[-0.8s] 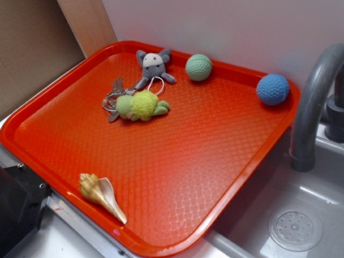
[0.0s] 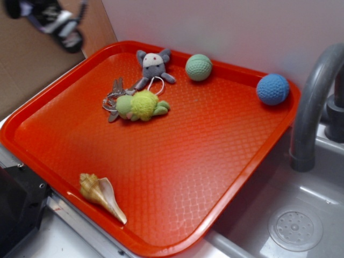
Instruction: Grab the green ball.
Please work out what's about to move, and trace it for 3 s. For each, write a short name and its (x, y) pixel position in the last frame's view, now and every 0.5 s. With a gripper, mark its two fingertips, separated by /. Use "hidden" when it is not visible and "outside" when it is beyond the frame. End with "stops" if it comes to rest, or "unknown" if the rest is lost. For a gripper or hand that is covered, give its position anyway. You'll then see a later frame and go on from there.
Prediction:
green ball: (199, 68) (198, 66) (197, 64) (196, 63) (195, 66) (127, 18) (40, 0)
robot's right gripper: (58, 28)/(79, 42) (146, 40)/(168, 54) (180, 58)/(201, 71) (195, 57)/(216, 67) (193, 55)/(208, 62) (135, 2)/(147, 8) outside

